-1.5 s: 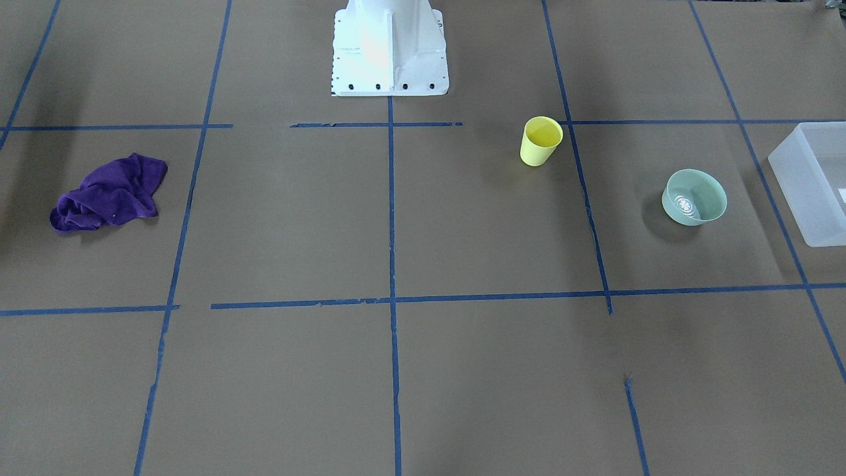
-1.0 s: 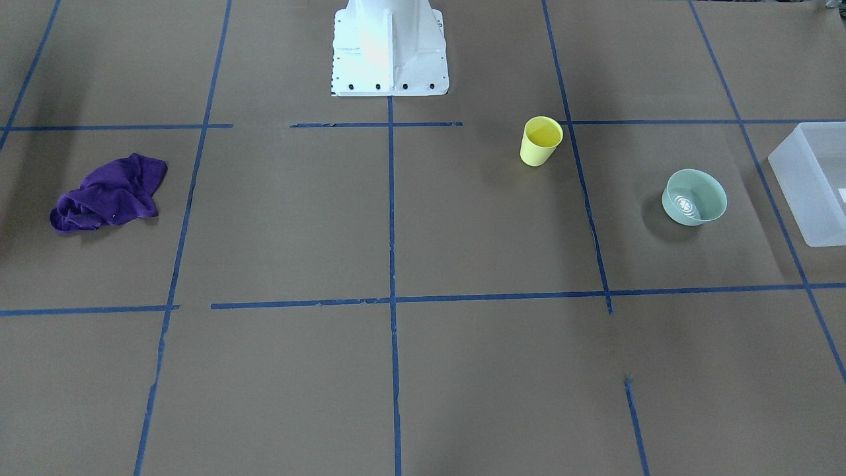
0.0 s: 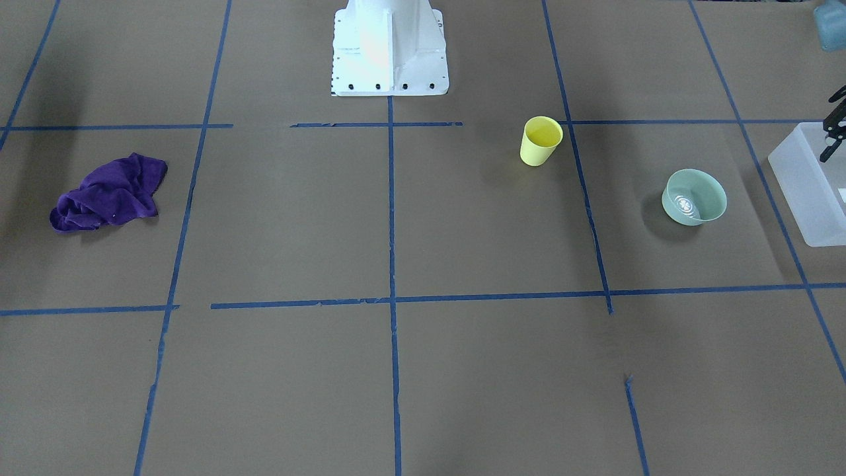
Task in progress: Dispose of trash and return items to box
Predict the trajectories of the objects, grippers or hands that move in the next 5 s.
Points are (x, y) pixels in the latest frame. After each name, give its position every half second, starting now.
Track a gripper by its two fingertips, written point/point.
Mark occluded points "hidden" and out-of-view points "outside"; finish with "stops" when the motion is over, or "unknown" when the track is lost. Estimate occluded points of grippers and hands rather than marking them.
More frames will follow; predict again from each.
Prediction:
yellow cup: (541, 140) (541, 140) (541, 140) (541, 140) (542, 141) (544, 142) (546, 143) (594, 146) (700, 150) (806, 154) hidden
robot's left gripper: outside/(819, 172) (812, 199)/(758, 173) (701, 185)/(655, 166) (634, 164)/(591, 154) (595, 150)/(557, 147) (581, 143)/(546, 139) (568, 145)/(554, 144) (590, 147)/(589, 147) (745, 148)/(743, 148) outside outside

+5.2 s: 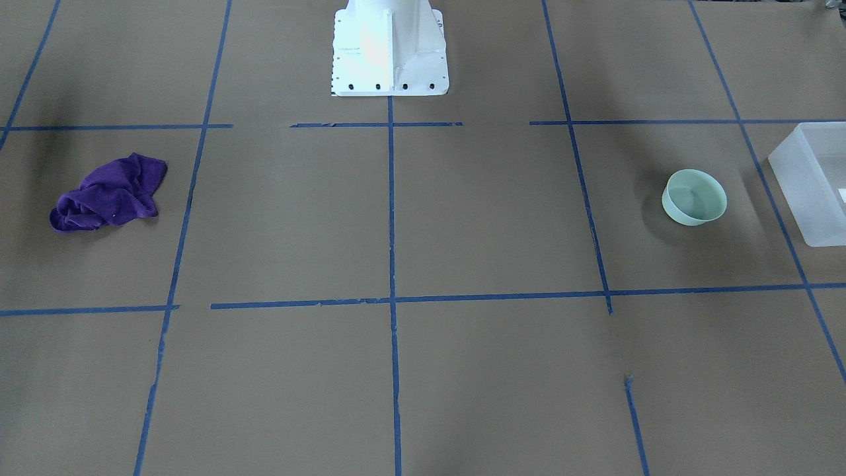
robot's left gripper: outside outside outside (844, 156)/(830, 148) outside/(824, 143) outside/(833, 144) outside/(842, 155) outside/(843, 158) stops
robot's right gripper: outside outside outside outside outside (56, 174)/(0, 191) (117, 187)/(66, 202) (108, 201)/(69, 211) (86, 211)/(81, 212) outside outside

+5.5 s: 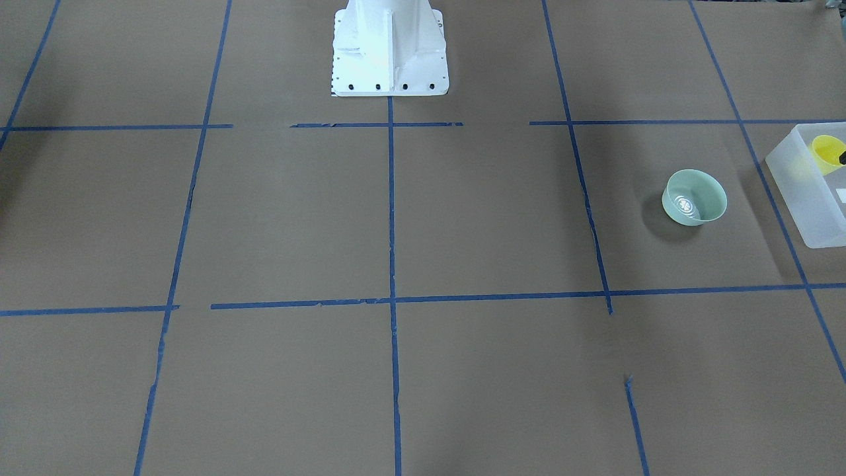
pale green bowl: (694, 197) (694, 197) (694, 197) (694, 197) (689, 195) (684, 193) (712, 170) (766, 153) (841, 148) hidden hidden
robot's left gripper: outside/(833, 164) (820, 199)/(767, 181) (780, 201)/(738, 192) (740, 204)/(715, 200) (727, 205)/(712, 202) (714, 201)/(713, 201) (723, 182)/(723, 181) (800, 162)/(799, 162) outside outside outside

